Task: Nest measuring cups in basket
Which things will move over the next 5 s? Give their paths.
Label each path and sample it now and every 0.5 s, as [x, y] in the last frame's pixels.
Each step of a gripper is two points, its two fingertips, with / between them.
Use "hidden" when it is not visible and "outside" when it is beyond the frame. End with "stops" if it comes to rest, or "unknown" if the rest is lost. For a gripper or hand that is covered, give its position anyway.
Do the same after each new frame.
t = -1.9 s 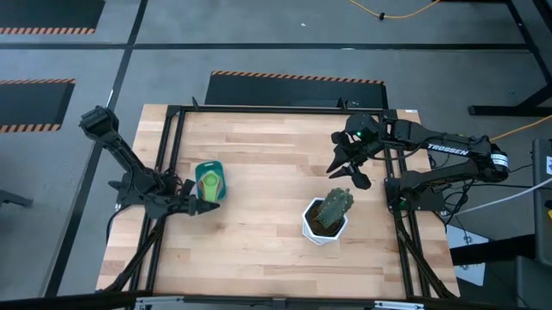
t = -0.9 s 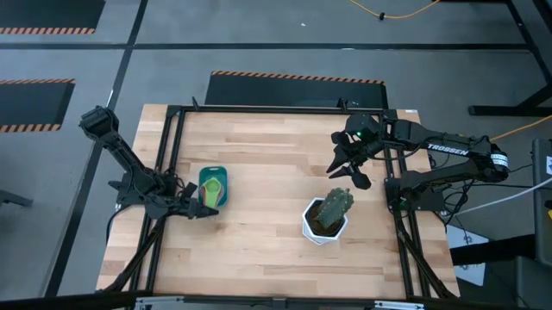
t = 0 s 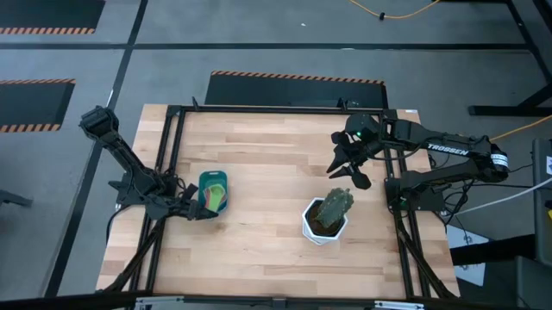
robot's left gripper: [218, 215]/[218, 215] [218, 216]/[218, 216] [217, 216]/[218, 216] [217, 218]/[219, 215] [216, 224]/[218, 218] [210, 235]/[214, 230] [208, 239]/[211, 234] [222, 199]/[220, 195] [233, 171]/[234, 178] [227, 147]/[236, 155] [229, 144]/[238, 153]

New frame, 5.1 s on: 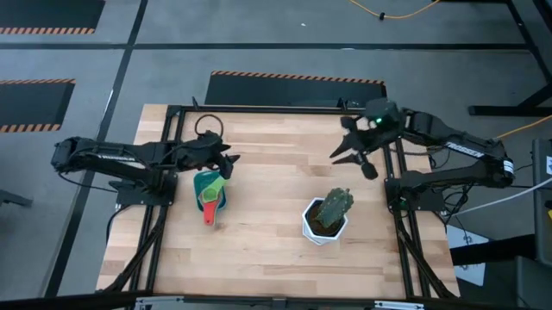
robot's left gripper: [231, 146]/[240, 155] [230, 153]/[237, 164] [226, 158]/[232, 170] [223, 154]/[229, 166] [221, 159]/[226, 171] [224, 165]/[228, 177] [226, 172]/[228, 185] [228, 164]/[231, 177] [230, 161]/[234, 174] [236, 159]/[240, 171] [235, 165]/[238, 177]
robot's right gripper: [333, 164]/[330, 158] [338, 152]/[336, 146] [333, 153]/[330, 148] stops

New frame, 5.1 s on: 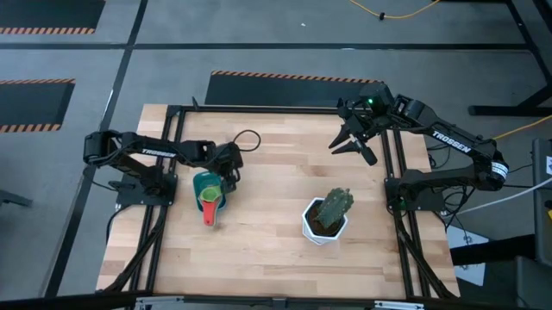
robot's left gripper: [235, 168]/[238, 180] [237, 176]/[238, 188] [237, 185]/[237, 197] [238, 187]/[238, 200] [254, 169]/[254, 183] [250, 172]/[249, 186] [239, 189]/[236, 202] [238, 195]/[235, 208] [236, 195]/[232, 208] [243, 188]/[238, 202] [243, 191]/[237, 205]

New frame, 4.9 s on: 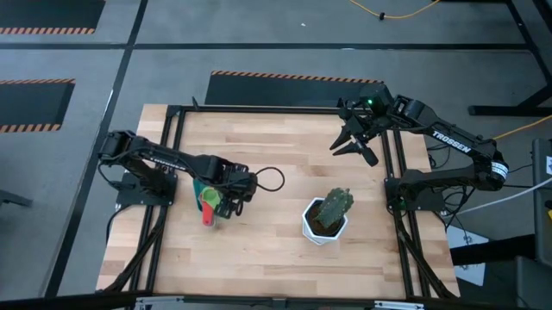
robot's left gripper: [243, 190]/[237, 204] [244, 193]/[239, 206] [236, 201]/[229, 214] [229, 205]/[223, 218] [245, 185]/[241, 201] [217, 155]/[216, 173] [199, 137]/[201, 153] [215, 162]/[215, 171] [216, 165]/[217, 173] [215, 154]/[217, 161] [215, 152]/[217, 160]
robot's right gripper: [333, 155]/[331, 150] [333, 155]/[331, 150] [334, 156]/[331, 151] [334, 156]/[331, 151] [334, 155]/[331, 150] [333, 155]/[331, 150] [328, 148]/[325, 142] stops

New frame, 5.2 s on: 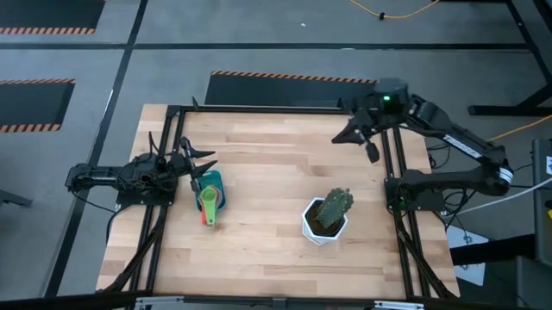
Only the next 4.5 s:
robot's right gripper: [332, 142]/[332, 142] [362, 166]/[362, 165] [355, 161]/[355, 160] [347, 168]/[347, 168] [344, 172]/[344, 172] stops

